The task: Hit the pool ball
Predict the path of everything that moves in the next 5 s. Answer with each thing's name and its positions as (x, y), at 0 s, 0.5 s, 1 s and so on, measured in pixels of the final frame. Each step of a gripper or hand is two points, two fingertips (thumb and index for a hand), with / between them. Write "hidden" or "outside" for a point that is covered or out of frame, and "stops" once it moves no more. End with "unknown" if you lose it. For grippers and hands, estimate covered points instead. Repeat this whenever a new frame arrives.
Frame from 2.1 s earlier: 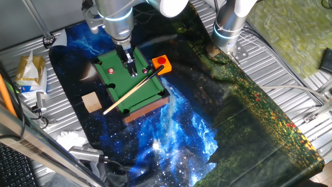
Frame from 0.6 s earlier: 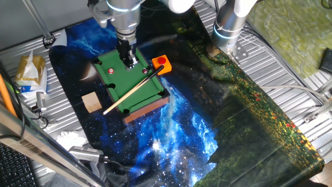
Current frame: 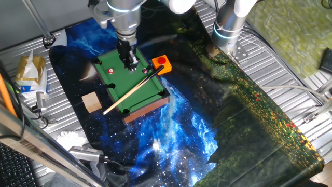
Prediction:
gripper: (130, 72)/(127, 69) (133, 80)/(125, 72) (134, 86)/(127, 77) (134, 89)/(127, 81) (135, 91)/(128, 83) (135, 93)/(131, 87) stops

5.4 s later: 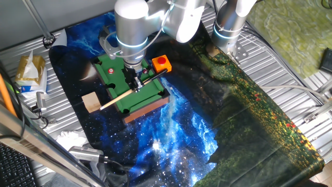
wooden pool cue with black handle: (134, 89) (134, 88) (133, 87) (131, 81) (131, 78) (128, 73) (127, 69) (124, 64) (118, 55) (116, 48) (115, 46)
gripper: (135, 94)/(132, 89) (135, 94)/(132, 89) (134, 92)/(131, 89) (132, 84)/(130, 82) (131, 82)/(129, 80) (129, 77)/(127, 76) (127, 72)/(125, 71) (125, 66)/(122, 66) (119, 58)/(116, 58) (117, 52)/(114, 52) (117, 51)/(114, 51)

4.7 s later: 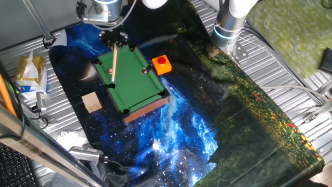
wooden pool cue with black handle: (116, 46) (115, 46) (115, 46) (115, 46) (116, 47) (117, 46) (118, 40) (117, 30) (114, 27) (113, 28) (113, 31)
gripper: (117, 51)/(114, 51) (117, 51)/(114, 51) (117, 51)/(114, 51) (117, 51)/(114, 51) (117, 52)/(114, 51) (117, 50)/(115, 49) (120, 47)/(117, 46) (119, 36)/(117, 35) (116, 31)/(113, 30) (114, 33)/(111, 33) (114, 36)/(111, 36)

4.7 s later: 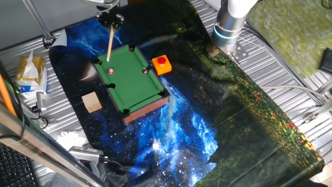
wooden pool cue with black handle: (113, 28) (113, 33) (114, 39) (115, 42) (115, 41) (118, 37) (118, 34) (119, 35) (120, 44) (119, 39) (118, 36)
red and white pool ball: (111, 71) (111, 71) (112, 71) (112, 72) (112, 72) (112, 72) (112, 72) (112, 72) (112, 80) (112, 85) (112, 87)
gripper: (114, 33)/(111, 33) (114, 37)/(112, 36) (115, 43)/(112, 42) (117, 48)/(114, 47) (115, 44)/(113, 43) (117, 38)/(114, 38) (119, 39)/(117, 38) (120, 39)/(117, 38) (120, 46)/(118, 45) (120, 45)/(118, 45) (120, 41)/(117, 41)

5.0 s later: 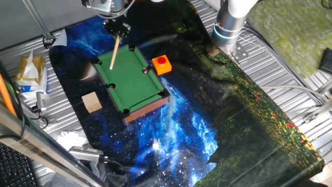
wooden pool cue with black handle: (118, 36) (118, 36) (119, 34) (119, 31) (119, 28) stops
red and white pool ball: (112, 87) (111, 87) (111, 87) (111, 87) (111, 87) hidden hidden hidden (105, 93) (103, 78) (111, 74)
wooden cube: (92, 102) (92, 102) (92, 102) (92, 102) (93, 103) (95, 105) (98, 106) stops
human hand: outside outside (39, 102)/(47, 96) (64, 100)/(74, 93) (90, 98)/(103, 91) (93, 100)/(106, 93) (95, 102)/(108, 94) (95, 101)/(108, 95) (94, 101)/(107, 96) (97, 87)/(106, 81) (104, 85)/(114, 77)
gripper: (120, 41)/(117, 40) (119, 41)/(117, 40) (119, 38)/(117, 37) (119, 34)/(117, 32) (120, 30)/(118, 28) stops

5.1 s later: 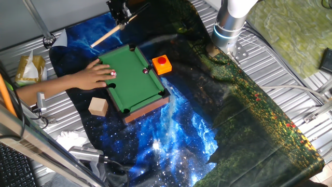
wooden pool cue with black handle: (120, 25) (120, 26) (121, 26) (121, 27) (121, 30) (121, 35) (120, 40) stops
human hand: (106, 85)/(116, 77) (93, 88)/(103, 79) (79, 92)/(90, 83) outside outside outside outside outside outside outside outside
gripper: (121, 29)/(119, 28) (121, 29)/(119, 28) (122, 29)/(120, 28) (121, 30)/(119, 29) (121, 32)/(119, 30) (121, 37)/(119, 36) (121, 44)/(119, 43) stops

